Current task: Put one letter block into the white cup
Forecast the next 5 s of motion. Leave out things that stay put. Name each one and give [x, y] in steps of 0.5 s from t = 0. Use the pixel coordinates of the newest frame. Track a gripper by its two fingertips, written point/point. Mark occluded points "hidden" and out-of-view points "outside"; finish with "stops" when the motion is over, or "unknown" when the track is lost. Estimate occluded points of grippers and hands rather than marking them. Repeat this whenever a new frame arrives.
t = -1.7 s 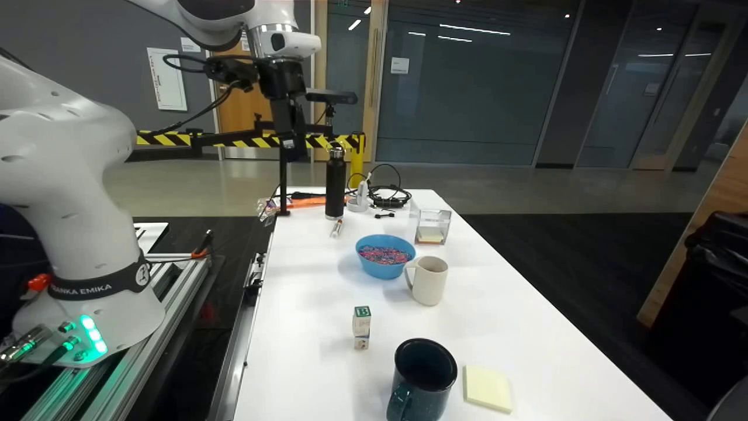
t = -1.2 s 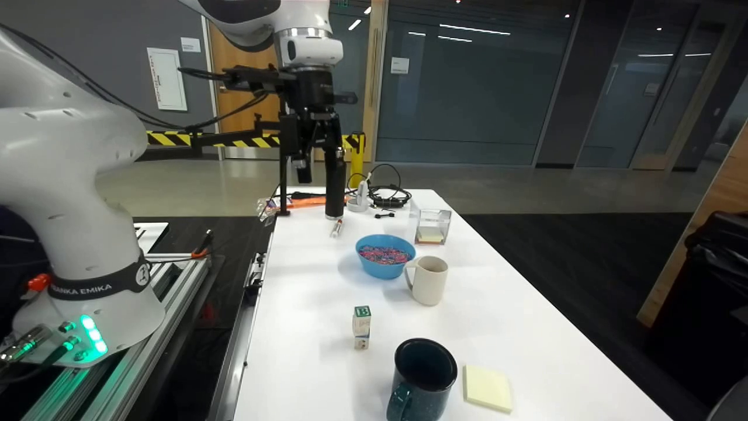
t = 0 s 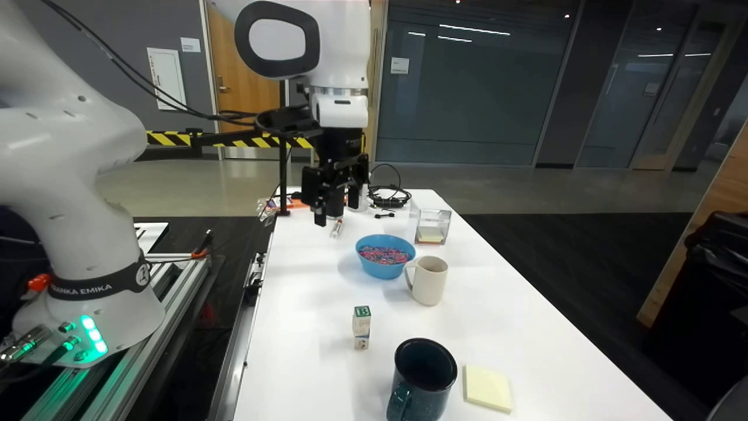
gripper: [322, 225]/[353, 210] [315, 253]/[332, 234] [330, 283]/[343, 260] [333, 311]/[349, 283] [332, 314]/[347, 286] [348, 317]/[352, 288] [371, 323]/[365, 295] [383, 316]/[372, 290] [383, 314]/[372, 289] [372, 327]/[362, 301] [369, 328]/[358, 302]

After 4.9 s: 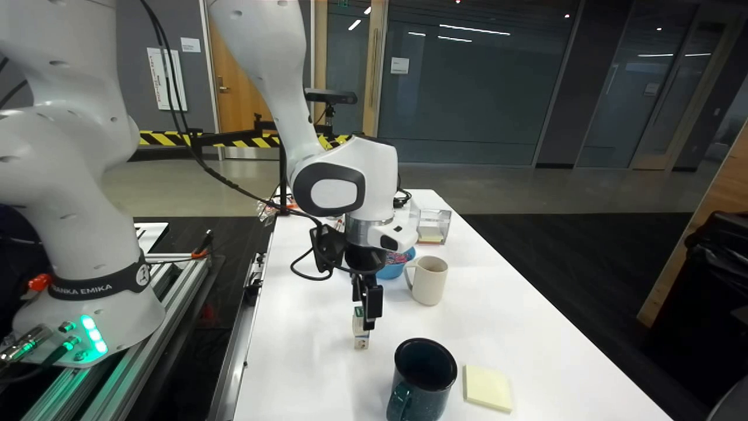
wooden block with green letter B: [362, 316] [362, 316] [362, 316] [362, 316] [364, 315] [369, 299] [383, 263] [410, 241] [433, 236] [433, 241] [431, 247]
gripper: [369, 328]/[358, 302] [369, 329]/[358, 303] [368, 332]/[358, 307] [365, 329]/[361, 318] [365, 329]/[361, 319] [374, 310]/[369, 301] [387, 270]/[381, 263] [413, 247]/[405, 242] [444, 243]/[435, 239] [442, 248]/[433, 243] [440, 254]/[431, 250]

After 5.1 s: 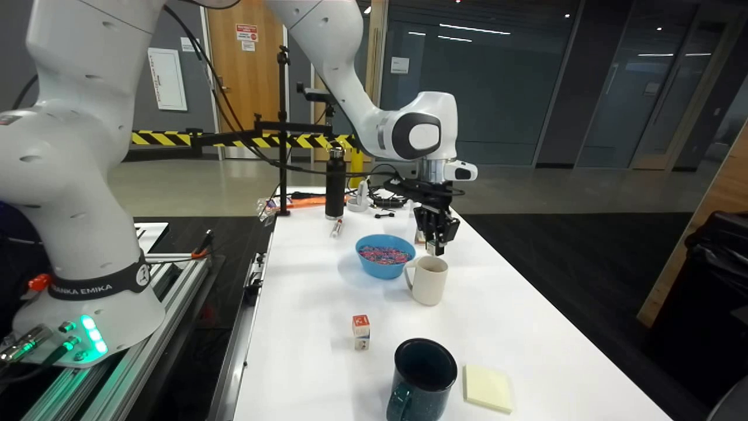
gripper: [440, 255]/[432, 250] [441, 258]/[432, 253] [443, 259]/[434, 254] [446, 259]/[437, 255] [448, 259]/[438, 255] [444, 259]/[435, 255] [442, 261]/[433, 257] [442, 261]/[433, 257] [447, 262]/[429, 253] [450, 260]/[426, 248] [430, 255]/[407, 243]

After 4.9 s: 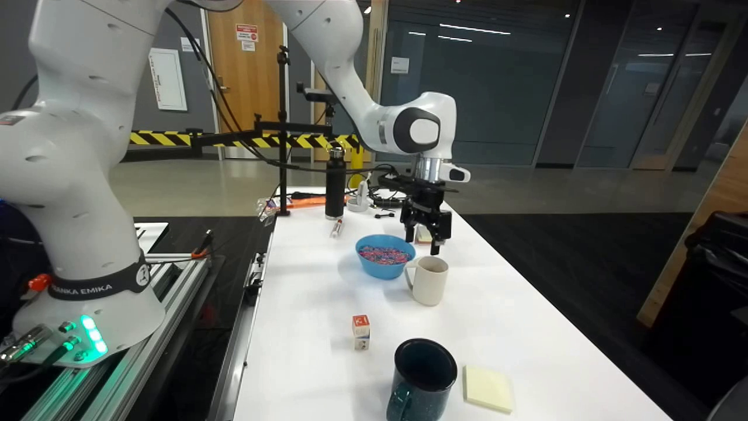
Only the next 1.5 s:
gripper: [434, 255]/[411, 243] [400, 262]/[380, 248] [380, 262]/[363, 247] [375, 260]/[360, 245]

